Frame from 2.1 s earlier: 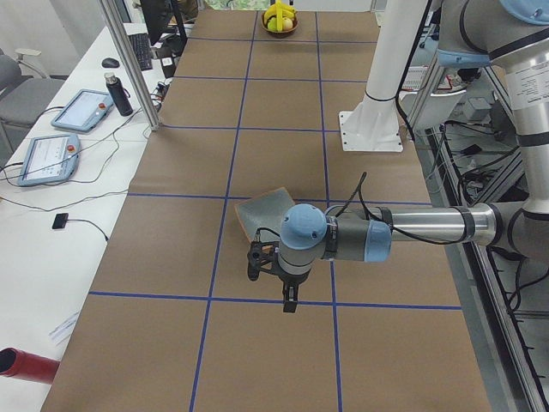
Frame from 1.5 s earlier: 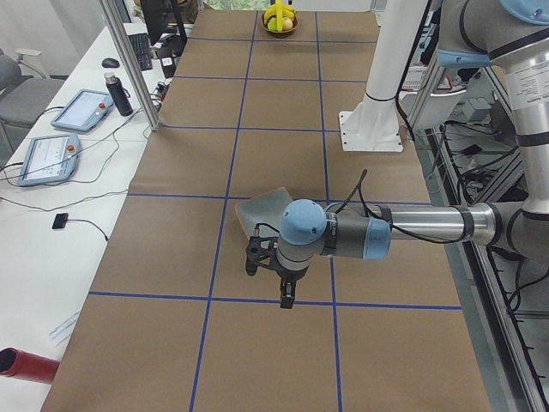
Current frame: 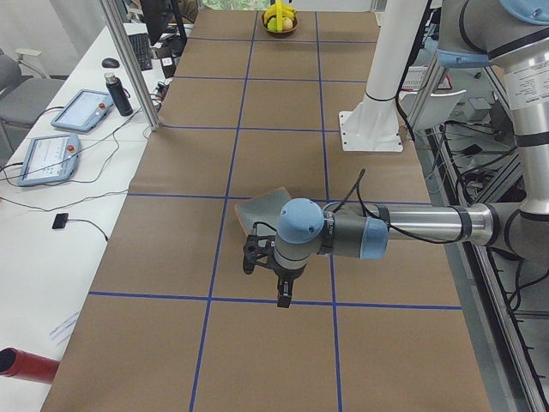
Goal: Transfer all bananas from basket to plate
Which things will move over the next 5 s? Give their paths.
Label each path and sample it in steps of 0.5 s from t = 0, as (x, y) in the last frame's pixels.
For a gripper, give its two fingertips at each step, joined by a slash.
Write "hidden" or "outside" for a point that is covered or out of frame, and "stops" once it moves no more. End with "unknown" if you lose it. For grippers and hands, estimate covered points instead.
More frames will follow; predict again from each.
yellow banana: (279, 15) (279, 15) (279, 16) (277, 17) (274, 15) (271, 11) (268, 8) (259, 8) (248, 9) (238, 14) (235, 35)
robot's left gripper: (281, 301)/(284, 269) (282, 301)/(285, 269) (283, 300)/(285, 268) (283, 300)/(285, 268) (282, 300)/(285, 268) (282, 300)/(285, 267) (277, 293)/(281, 261) (237, 268)/(248, 238) (202, 228)/(216, 201) (205, 177)/(219, 154) (221, 139)/(226, 115)
robot's right gripper: (291, 3)/outside (290, 6)/(278, 1) (285, 10)/(273, 7) (282, 10)/(275, 8) (279, 9)/(274, 7) (278, 6)/(272, 4) outside outside outside (244, 8)/(241, 4) (241, 29)/(239, 25)

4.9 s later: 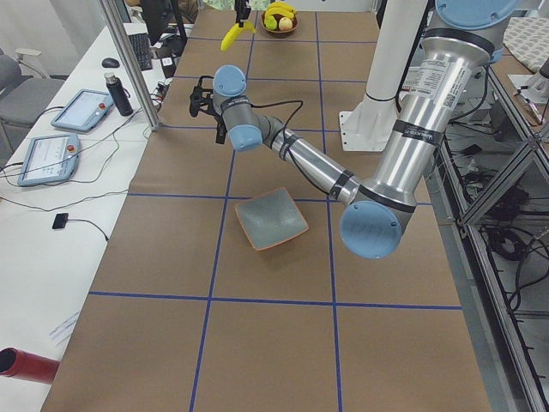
yellow banana: (235, 33) (237, 55) (242, 64) (247, 72) (251, 78) (253, 79) (253, 79) (254, 80) (252, 85) (250, 90) (254, 110)
robot's left gripper: (219, 142)/(225, 118) (238, 123)/(234, 100) (249, 108)/(240, 88) (253, 99)/(242, 80) (250, 92)/(238, 73) (252, 92)/(240, 73) (255, 94)/(243, 75) (253, 88)/(247, 77) (252, 85)/(247, 76) (247, 86)/(242, 77) (258, 116)/(254, 106)
robot's right gripper: (241, 27)/(238, 23) (245, 49)/(242, 44) (252, 65)/(248, 60) (255, 71)/(251, 65) (259, 73)/(255, 67) (261, 74)/(256, 68) (261, 73)/(256, 67) (261, 73)/(256, 67) (263, 74)/(256, 67) (263, 71)/(254, 61) (246, 57)/(241, 49)

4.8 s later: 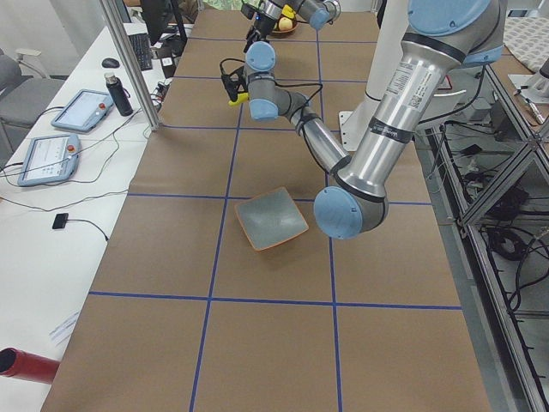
yellow banana: (249, 94) (264, 137) (265, 168) (266, 198) (269, 210) (270, 214) stops
robot's left gripper: (250, 100)/(246, 91) (267, 142)/(263, 133) (266, 182)/(263, 173) (263, 204)/(260, 194) (262, 213)/(259, 203) (262, 216)/(258, 203) (263, 217)/(258, 192) (260, 202)/(256, 177) stops
robot's right gripper: (253, 63)/(246, 54) (242, 49)/(237, 41) (242, 37)/(235, 28) (242, 29)/(235, 20) (242, 28)/(235, 20) (241, 28)/(234, 19) (242, 28)/(235, 20) (250, 20)/(244, 12) (268, 8)/outside (275, 8)/(273, 1) (275, 11)/(274, 4)

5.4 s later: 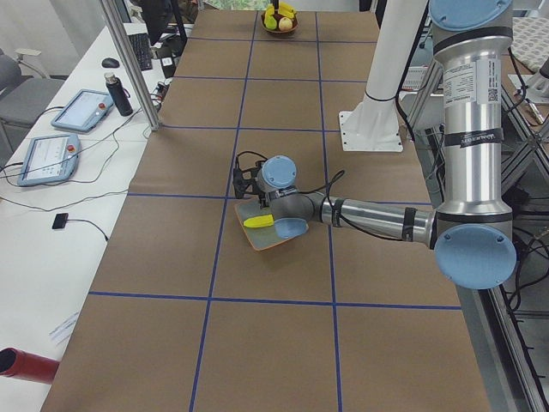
yellow banana: (280, 12) (278, 14) (277, 15) (277, 15) (276, 15) (275, 14) (274, 13) (273, 8) (268, 5) (257, 16) (246, 27)
robot's left gripper: (261, 202)/(258, 176) (261, 202)/(258, 176) (261, 202)/(258, 177) (260, 202)/(258, 177) (258, 203)/(256, 177) (258, 203)/(256, 177) (258, 203)/(256, 177) (258, 203)/(256, 177) (254, 195)/(252, 170) (241, 160)/(243, 135) (244, 125)/(248, 101)
robot's right gripper: (278, 15)/(276, 7) (279, 17)/(278, 10) (279, 17)/(278, 14) (279, 19)/(278, 14) (280, 20)/(278, 15) (279, 19)/(278, 16) (276, 16)/(275, 13) (272, 7)/(270, 3) outside (249, 1)/outside (241, 16)/(243, 14)

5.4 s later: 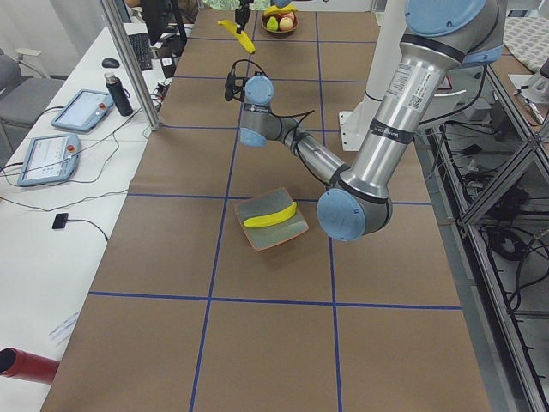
yellow banana: (238, 34) (249, 51) (257, 64) (262, 68) (266, 72) (264, 97) (261, 124) (261, 152) (265, 181) (269, 210) (270, 210)
robot's left gripper: (252, 108)/(256, 85) (266, 96)/(271, 74) (272, 97)/(277, 75) (278, 99)/(282, 77) (279, 98)/(283, 81) (281, 98)/(283, 88) (277, 121)/(279, 111) (278, 165)/(278, 155) (283, 199)/(280, 189) (281, 207)/(277, 191) (280, 196)/(275, 173)
robot's right gripper: (239, 34)/(242, 33) (249, 55)/(251, 55) (264, 72)/(265, 72) (270, 78)/(270, 79) (270, 77)/(271, 78) (266, 73)/(268, 75) (253, 65)/(256, 66) (241, 59)/(246, 56) (244, 50)/(246, 45) (247, 41)/(248, 35) (254, 30)/(253, 23)

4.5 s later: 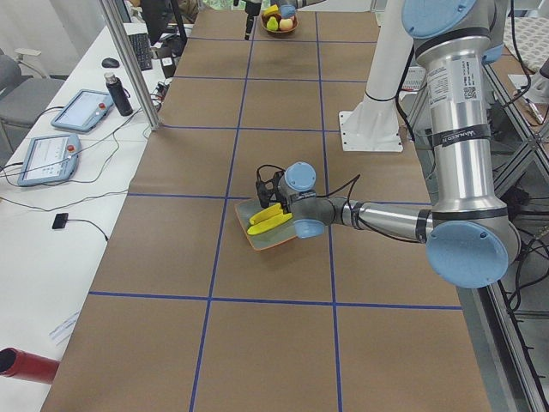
yellow banana: (279, 9) (279, 9) (279, 9) (279, 9) (279, 9) (278, 9) (272, 9) (262, 9) (258, 24) (256, 51) (255, 77)
robot's left gripper: (281, 207)/(277, 190) (279, 195)/(274, 171) (275, 187)/(271, 163) (273, 183)/(269, 159) (272, 181)/(269, 157) (271, 181)/(268, 157) (271, 182)/(268, 158) (269, 178)/(267, 154) (265, 173)/(263, 149) (259, 157)/(258, 134) (255, 128)/(256, 105)
robot's right gripper: (247, 41)/(248, 34) (255, 29)/(254, 22) (265, 17)/(262, 10) (274, 13)/(271, 3) (278, 13)/(276, 3) (277, 16)/(276, 11) (275, 12)/(273, 7) (262, 8)/(262, 3) (248, 28)/(249, 24) (241, 63)/(244, 60) (243, 88)/(247, 88)

